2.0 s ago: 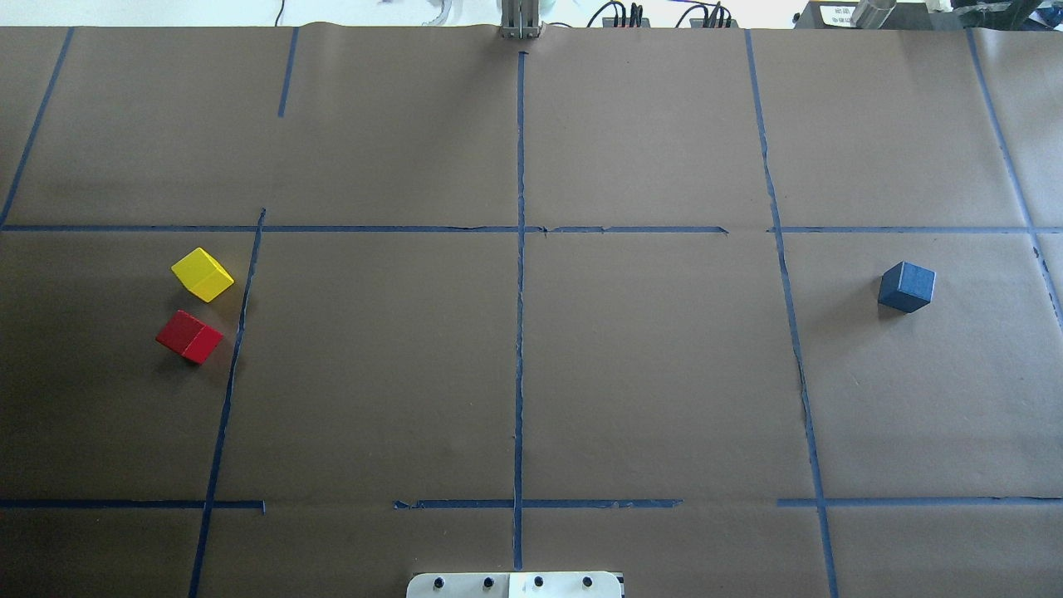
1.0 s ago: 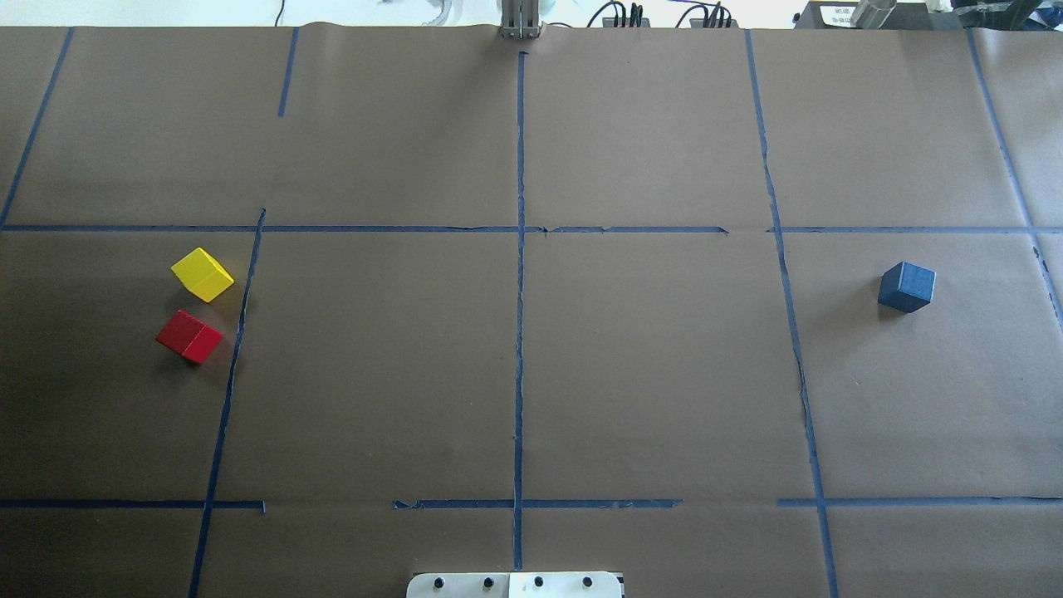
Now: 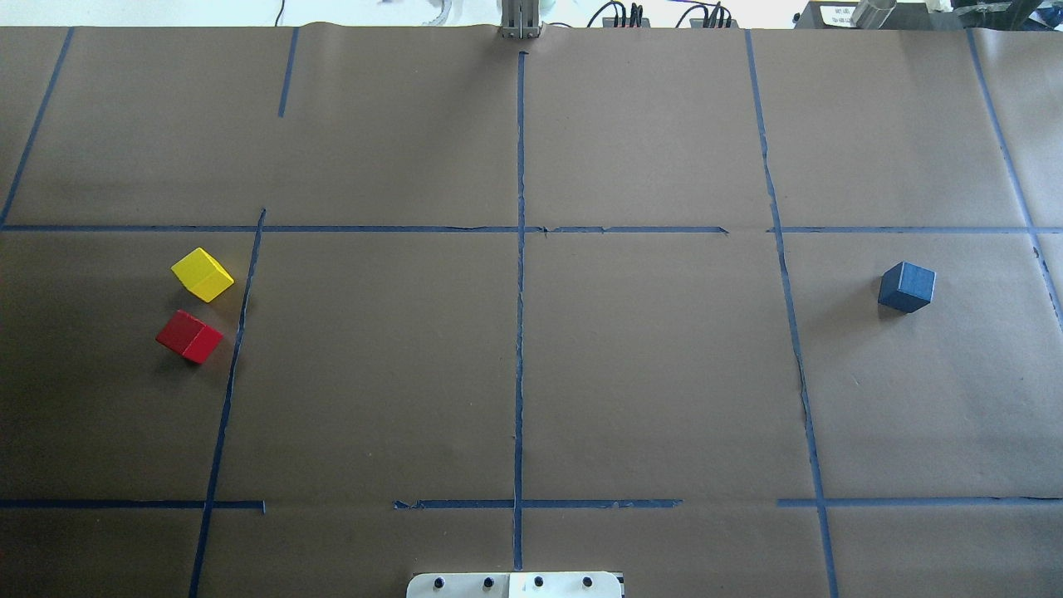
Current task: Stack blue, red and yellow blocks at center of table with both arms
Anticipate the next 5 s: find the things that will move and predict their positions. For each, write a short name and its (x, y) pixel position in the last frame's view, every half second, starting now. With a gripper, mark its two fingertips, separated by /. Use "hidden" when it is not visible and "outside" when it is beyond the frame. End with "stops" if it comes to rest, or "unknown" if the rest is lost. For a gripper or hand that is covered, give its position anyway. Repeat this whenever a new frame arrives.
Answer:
blue block: (907, 287) (907, 287) (907, 287) (907, 287) (907, 287) (907, 287) (907, 287) (905, 285) (899, 278) (881, 270) (748, 251)
robot's right gripper: outside (967, 232)/(1035, 250) (926, 265)/(993, 284) (906, 268)/(970, 286) (892, 275)/(954, 292) (885, 285)/(947, 301) (871, 286)/(932, 301) (874, 285)/(936, 296) (878, 282)/(935, 291) (861, 266)/(897, 270) (730, 245)/(768, 245)

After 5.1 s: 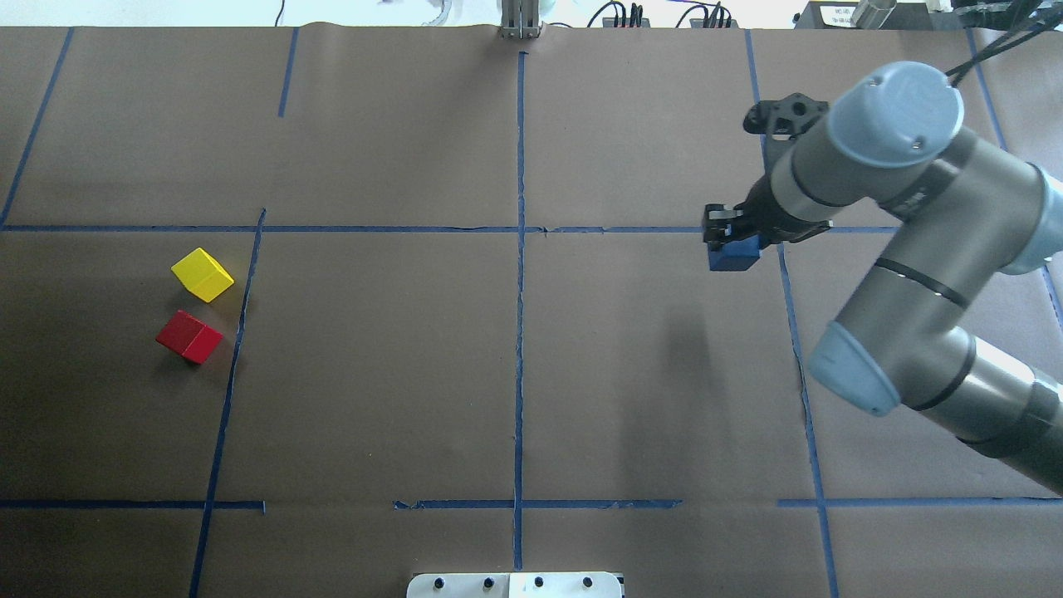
blue block: (733, 249) (580, 262) (523, 290) (519, 294) stops
robot's left gripper: outside outside outside outside outside outside outside outside outside outside/(25, 241) (105, 219)/(156, 243)
robot's right gripper: (713, 246)/(752, 246) (568, 258)/(607, 258) (505, 286)/(542, 287) (501, 291)/(536, 292) (497, 299)/(535, 300) (482, 280)/(545, 283) (547, 204)/(612, 206) (751, 156)/(814, 145) (986, 183)/(1043, 160) outside outside

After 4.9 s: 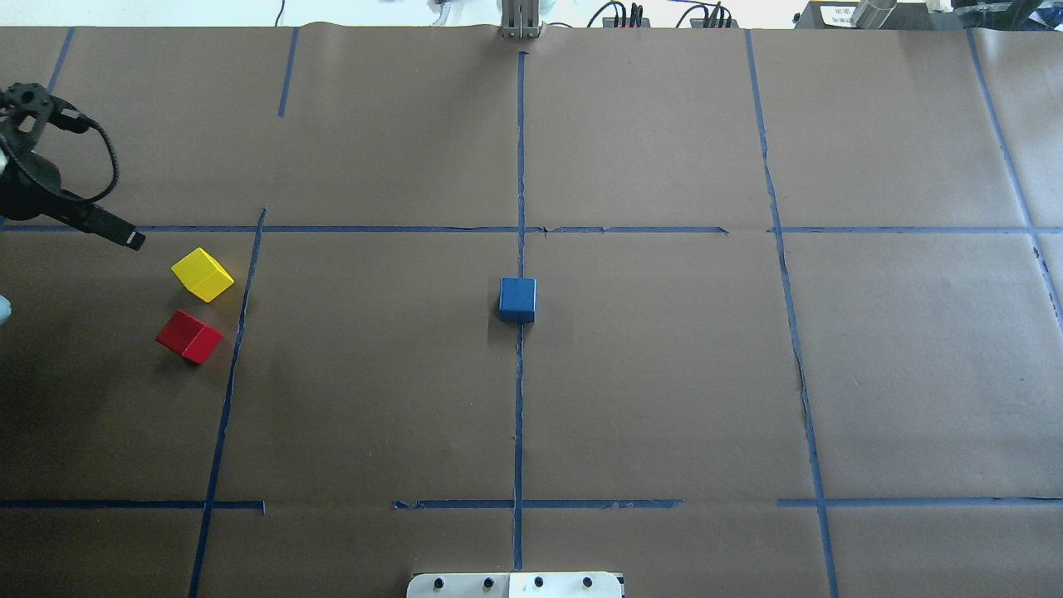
red block: (189, 337) (189, 337) (189, 337) (189, 337) (190, 337) (192, 337) (199, 337) (245, 317) (341, 307) (462, 291) (517, 289)
robot's left gripper: (84, 221)/(135, 243) (141, 229)/(190, 255) (160, 238)/(206, 263) (151, 282)/(202, 301) (158, 320)/(210, 340) (170, 334)/(216, 352) (184, 338)/(215, 350) (228, 321)/(261, 329) (334, 310)/(372, 315) (448, 297)/(486, 298) (503, 296)/(540, 296)

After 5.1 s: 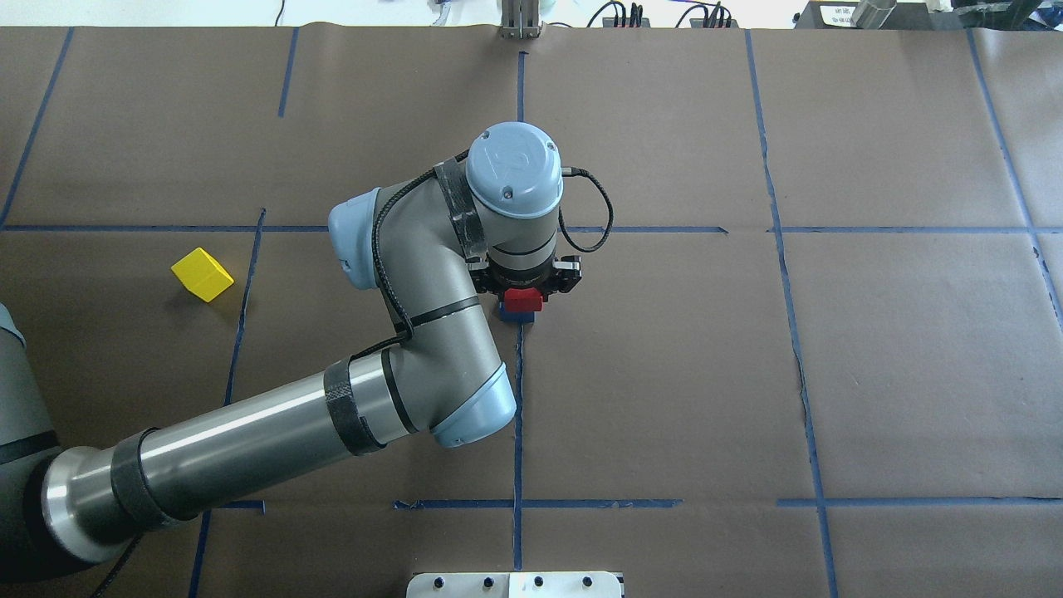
robot's left gripper: (504, 296)/(541, 296) (502, 298)/(539, 299) (501, 299)/(538, 299) (492, 293)/(550, 293) (479, 258)/(547, 259) (348, 219)/(415, 234) (181, 182)/(238, 212) (120, 189)/(170, 223) (176, 239)/(224, 265) (194, 258)/(240, 285) (177, 241)/(223, 270)

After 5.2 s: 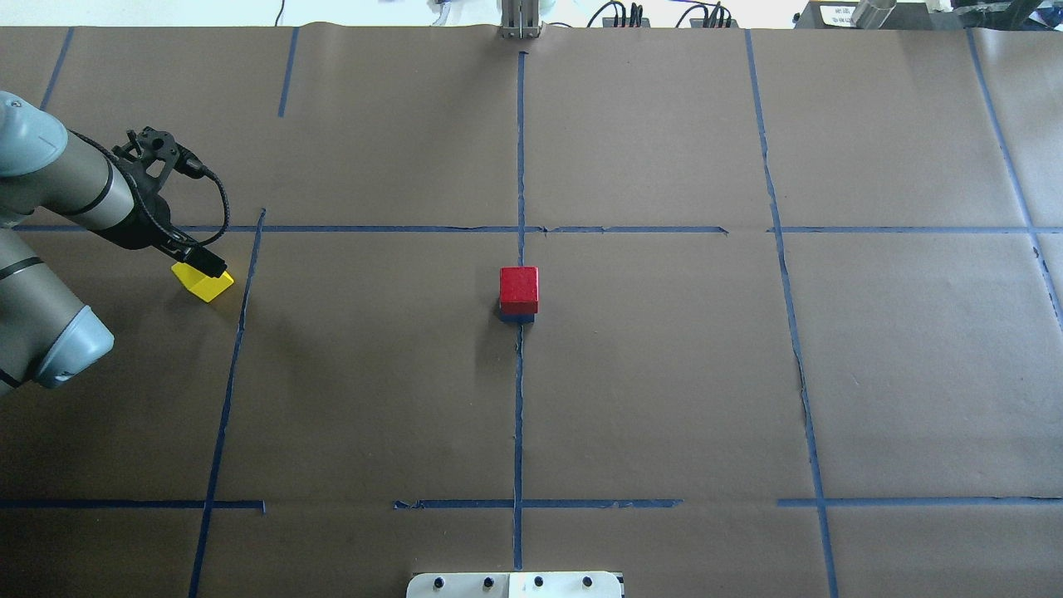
yellow block: (203, 274) (203, 274) (203, 274) (206, 279) (242, 268) (298, 249) (388, 261) (480, 275) (518, 278) stops
robot's left gripper: (176, 243)/(221, 272) (176, 250)/(221, 279) (180, 253)/(224, 281) (200, 266)/(226, 283) (211, 252)/(242, 267) (308, 237)/(347, 245) (448, 265)/(489, 266) (497, 272)/(537, 272) (498, 267)/(538, 268) (501, 264)/(541, 264) (483, 253)/(550, 254)

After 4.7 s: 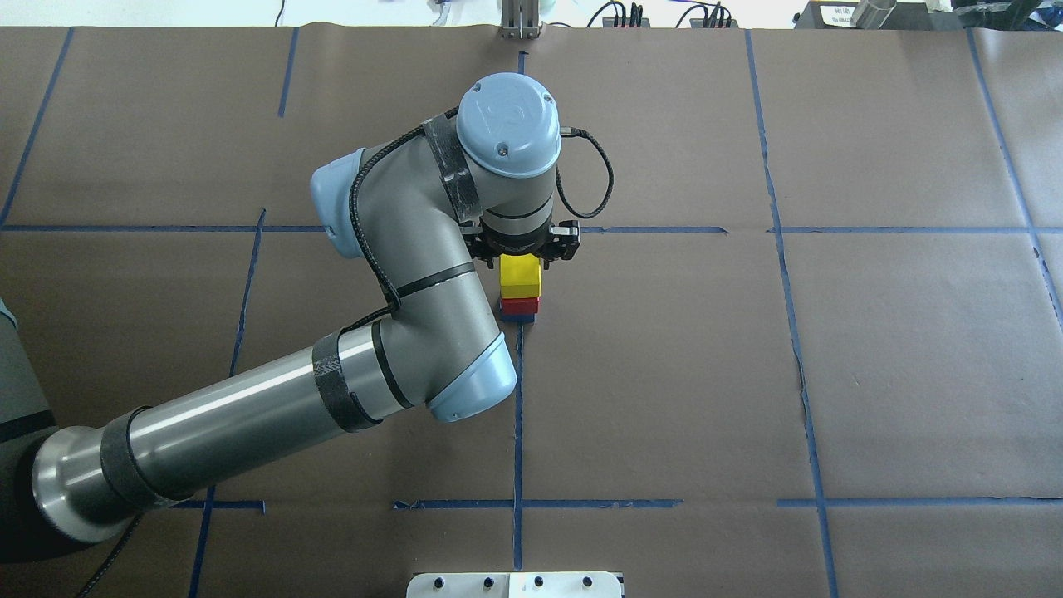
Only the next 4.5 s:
robot's left gripper: (496, 263)/(541, 263) (477, 237)/(545, 239) (388, 191)/(459, 202) (151, 156)/(220, 168) outside outside outside outside outside outside

